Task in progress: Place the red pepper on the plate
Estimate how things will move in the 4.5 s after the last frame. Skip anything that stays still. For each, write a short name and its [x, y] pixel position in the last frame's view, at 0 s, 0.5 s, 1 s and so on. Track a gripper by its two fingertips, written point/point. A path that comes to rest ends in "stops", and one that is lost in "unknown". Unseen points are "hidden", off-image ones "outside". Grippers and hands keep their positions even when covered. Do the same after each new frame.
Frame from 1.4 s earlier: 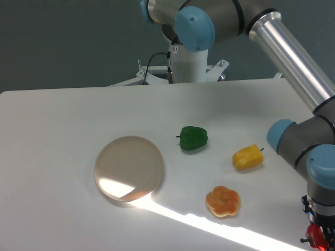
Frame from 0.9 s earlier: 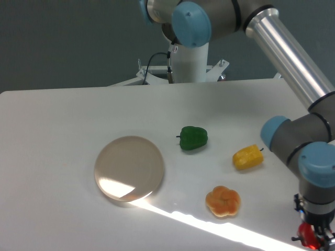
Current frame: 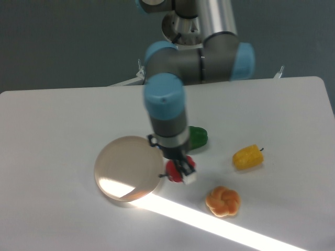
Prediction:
red pepper: [180, 169] [141, 156] [128, 161] [129, 163] [129, 165] stops
gripper: [188, 179]/[178, 165] [145, 161]/[136, 149] [130, 169]/[124, 156] [131, 172]/[126, 158] [131, 173]/[127, 159] [132, 173]/[127, 159] [132, 174]/[127, 158] [133, 174]/[128, 159] [144, 177]/[135, 153] [199, 177]/[181, 156]

